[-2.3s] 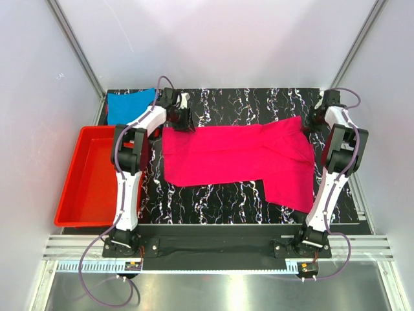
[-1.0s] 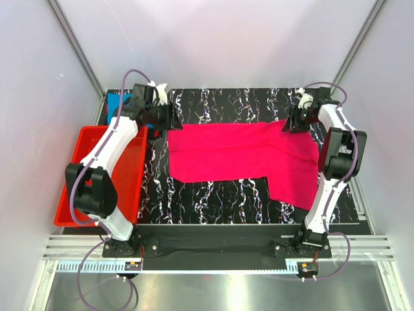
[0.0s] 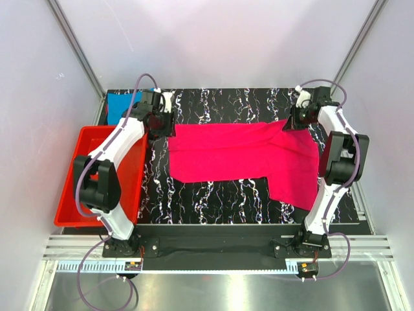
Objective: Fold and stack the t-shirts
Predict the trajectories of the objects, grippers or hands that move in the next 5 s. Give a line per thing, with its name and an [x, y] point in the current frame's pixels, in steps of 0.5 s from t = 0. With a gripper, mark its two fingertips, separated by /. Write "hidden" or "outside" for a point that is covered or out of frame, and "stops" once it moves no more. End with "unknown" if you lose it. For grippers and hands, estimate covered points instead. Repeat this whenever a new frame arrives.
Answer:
robot's left gripper: [168, 134]/[175, 135] [176, 146]/[182, 150] [172, 147]/[176, 150] [172, 146]/[176, 149] [172, 146]/[176, 149] [170, 146]/[175, 150] [172, 147]/[176, 150] [173, 149]/[175, 151] [174, 149]/[174, 149] [173, 138]/[173, 138] [174, 141]/[174, 142]
robot's right gripper: [283, 130]/[283, 130] [282, 129]/[282, 129] [283, 128]/[283, 128] [283, 128]/[283, 128] [283, 127]/[283, 127] [282, 126]/[282, 126] [282, 127]/[282, 127] [282, 127]/[282, 127] [283, 128]/[283, 128] [286, 122]/[286, 122] [285, 121]/[285, 121]

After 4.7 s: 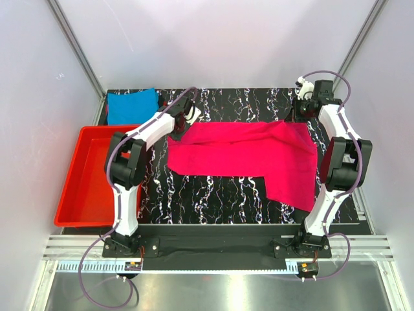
robot's left gripper: [173, 138]/[174, 139] [173, 142]/[176, 144] [175, 144]/[176, 145] [177, 142]/[177, 142] [176, 140]/[178, 142] [176, 146]/[181, 149] [173, 144]/[178, 148] [175, 143]/[180, 147] [176, 141]/[181, 145] [175, 141]/[180, 145] [173, 142]/[176, 145]
robot's right gripper: [286, 121]/[286, 121] [285, 121]/[285, 121] [285, 121]/[285, 121] [285, 120]/[285, 120] [286, 116]/[286, 116] [286, 114]/[286, 114] stops

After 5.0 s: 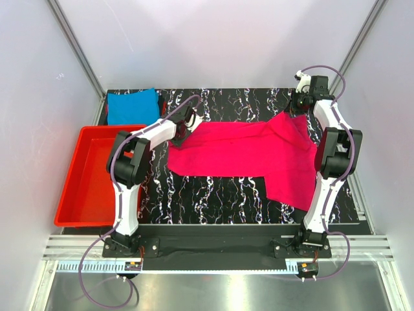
pink t-shirt: [250, 153] [250, 152] [249, 147] [247, 141] [246, 138] [248, 142] [247, 146] stops
robot's left gripper: [174, 142]/[175, 144] [173, 136]/[173, 136] [173, 112]/[173, 112] [169, 104]/[169, 104] [169, 91]/[169, 91] [172, 109]/[172, 109] [170, 116]/[170, 116] [172, 126]/[172, 126] [171, 129]/[171, 129] [170, 127]/[170, 128] [163, 124]/[168, 129]
robot's right gripper: [285, 111]/[285, 111] [288, 111]/[288, 111] [293, 97]/[293, 97] [291, 87]/[291, 87] [292, 81]/[292, 81] [292, 88]/[292, 88] [291, 97]/[291, 97] [289, 113]/[289, 113] [290, 113]/[290, 113] [287, 119]/[287, 119] [277, 132]/[283, 129]

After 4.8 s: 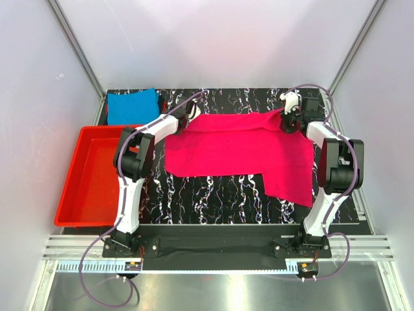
robot's left gripper: [166, 125]/[169, 129] [163, 117]/[170, 122] [177, 126]/[186, 129] [172, 130]/[181, 132] [179, 130]/[190, 130] [182, 130]/[193, 129] [183, 130]/[194, 129] [180, 129]/[191, 127] [176, 134]/[188, 132] [175, 137]/[187, 135] [174, 138]/[185, 135]
robot's right gripper: [281, 127]/[283, 126] [280, 123]/[288, 122] [302, 138]/[309, 142] [306, 145]/[311, 150] [298, 114]/[305, 121] [290, 111]/[298, 118] [290, 113]/[297, 119] [296, 118]/[296, 118] [300, 125]/[300, 125] [300, 132]/[300, 132] [302, 139]/[302, 139]

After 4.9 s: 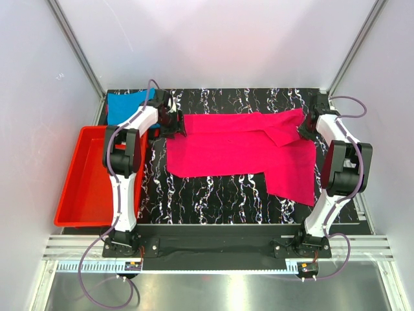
robot's left gripper: [174, 138]/[186, 135] [172, 137]/[183, 134] [184, 123]/[195, 120] [180, 130]/[191, 126] [180, 128]/[191, 125] [180, 128]/[191, 125] [180, 128]/[191, 125] [179, 129]/[191, 125] [177, 134]/[188, 130] stops
robot's right gripper: [302, 138]/[302, 138] [300, 145]/[300, 145] [296, 143]/[300, 146] [273, 140]/[280, 145] [274, 143]/[280, 148] [279, 138]/[279, 138] [279, 140]/[281, 141] [304, 138]/[311, 144] [305, 138]/[311, 145] [307, 141]/[307, 141] [314, 140]/[314, 140]

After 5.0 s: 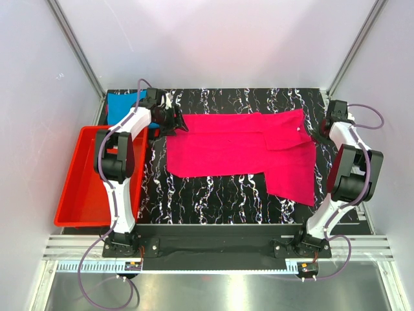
robot's left gripper: [176, 134]/[187, 130] [176, 135]/[187, 130] [176, 135]/[187, 131] [175, 135]/[187, 131] [176, 138]/[187, 134] [178, 126]/[189, 121] [179, 128]/[189, 123] [179, 128]/[189, 122] [178, 127]/[188, 121] [178, 124]/[188, 118] [169, 114]/[181, 109]
robot's right gripper: [314, 140]/[314, 140] [313, 157]/[313, 157] [311, 148]/[315, 151] [309, 148]/[312, 151] [310, 151]/[311, 152] [305, 118]/[311, 124] [302, 116]/[306, 122] [301, 114]/[303, 118] [305, 118]/[305, 118] [306, 113]/[309, 118] [320, 122]/[323, 126]

